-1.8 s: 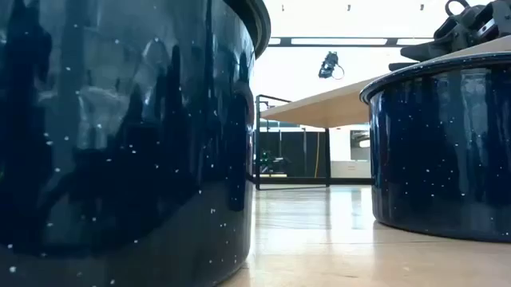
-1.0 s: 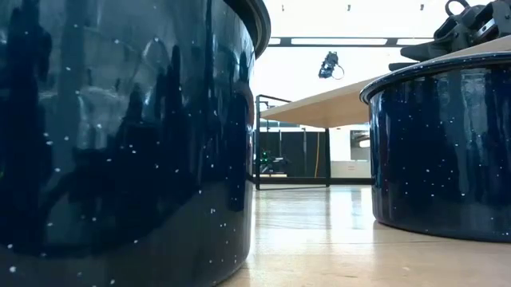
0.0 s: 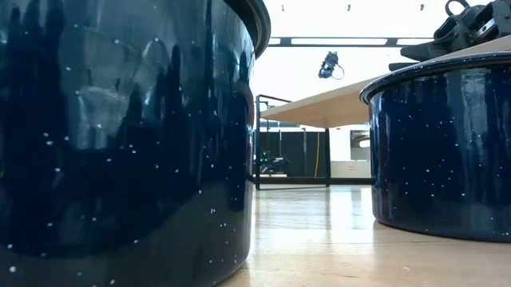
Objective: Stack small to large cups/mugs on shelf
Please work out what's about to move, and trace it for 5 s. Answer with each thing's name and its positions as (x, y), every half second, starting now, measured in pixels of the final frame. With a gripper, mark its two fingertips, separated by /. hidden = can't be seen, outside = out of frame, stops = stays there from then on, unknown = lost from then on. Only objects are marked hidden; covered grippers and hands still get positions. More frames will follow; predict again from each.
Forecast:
black robot gripper: (401, 52)/(389, 67) (401, 52)/(389, 67) (401, 52)/(389, 67) (401, 52)/(389, 67) (401, 40)/(389, 56) (408, 20)/(395, 33) (417, 0)/(403, 8) (403, 0)/(390, 5) (370, 0)/(358, 1) (341, 0)/(329, 0) (330, 0)/(319, 0)

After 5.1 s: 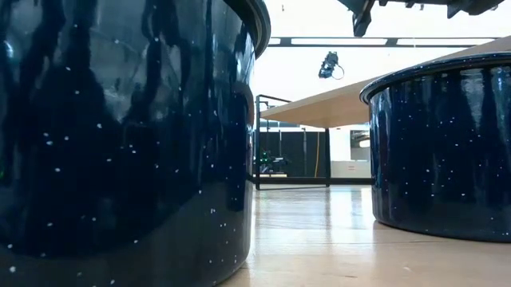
black robot gripper: (329, 0)/(318, 0) (310, 0)/(302, 0) (291, 0)/(286, 0) (275, 0)/(274, 0) (277, 0)/(275, 0) (279, 0)/(277, 0) (279, 0)/(277, 0) (278, 0)/(276, 0) (266, 0)/(267, 0) (253, 0)/(257, 2) (244, 0)/(250, 7)

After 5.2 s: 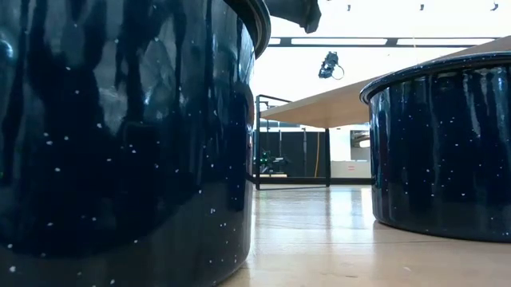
black robot gripper: (242, 0)/(248, 10) (232, 14)/(241, 38) (227, 22)/(235, 41) (228, 20)/(234, 36) (227, 14)/(233, 32) (227, 15)/(234, 33) (227, 13)/(233, 30) (226, 11)/(232, 28) (226, 12)/(233, 29) (233, 12)/(239, 31) (242, 13)/(249, 34)

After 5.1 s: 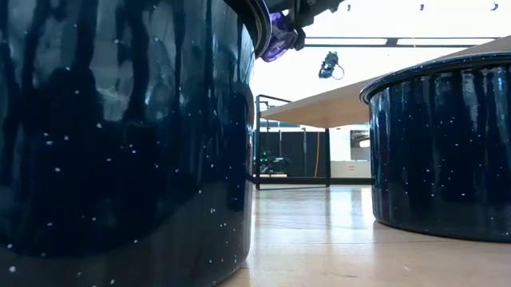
purple translucent cup: (265, 24) (281, 11) (297, 7) (307, 30) (313, 40) (308, 49) (307, 55) (311, 56) (306, 57) stops
black robot gripper: (244, 14)/(251, 34) (263, 4)/(268, 19) (282, 6)/(285, 15) (293, 31)/(295, 48) (300, 44)/(300, 60) (296, 53)/(297, 69) (294, 61)/(296, 76) (294, 67)/(297, 82) (292, 65)/(299, 82) (291, 63)/(300, 81) (295, 60)/(303, 80)

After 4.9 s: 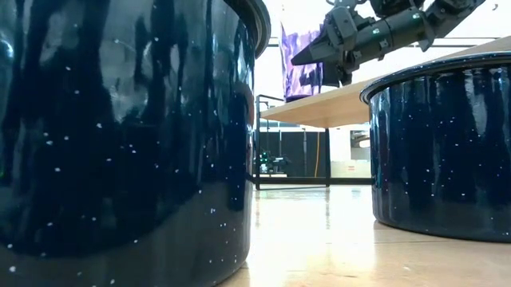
purple translucent cup: (303, 57) (303, 57) (303, 57) (302, 57) (300, 58) (296, 59) (292, 61) stops
black robot gripper: (291, 61)/(300, 81) (308, 56)/(312, 79) (317, 66)/(321, 89) (318, 79)/(325, 96) (317, 85)/(326, 99) (313, 83)/(324, 96) (310, 79)/(322, 93) (310, 67)/(324, 86) (315, 39)/(323, 69) (309, 10)/(311, 44) (291, 0)/(288, 25)

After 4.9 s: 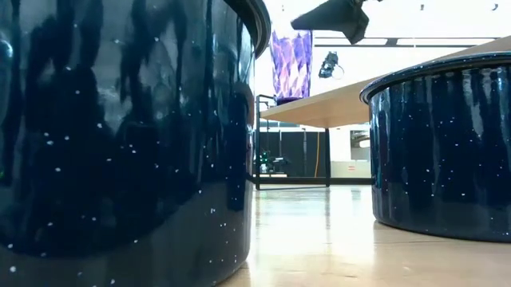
dark blue speckled enamel mug: (450, 147) (450, 147) (450, 147) (450, 147) (450, 147) (450, 147) (450, 147) (450, 147) (421, 148) (393, 140) (362, 114)
black robot gripper: (294, 0)/(291, 25) (279, 0)/(273, 24) (303, 0)/(285, 39) (326, 0)/(298, 15) (344, 18)/(310, 5) (356, 58)/(326, 25) (375, 88)/(356, 75) (392, 108)/(382, 104) (398, 115)/(389, 112) (390, 103)/(382, 103) (364, 72)/(359, 77)

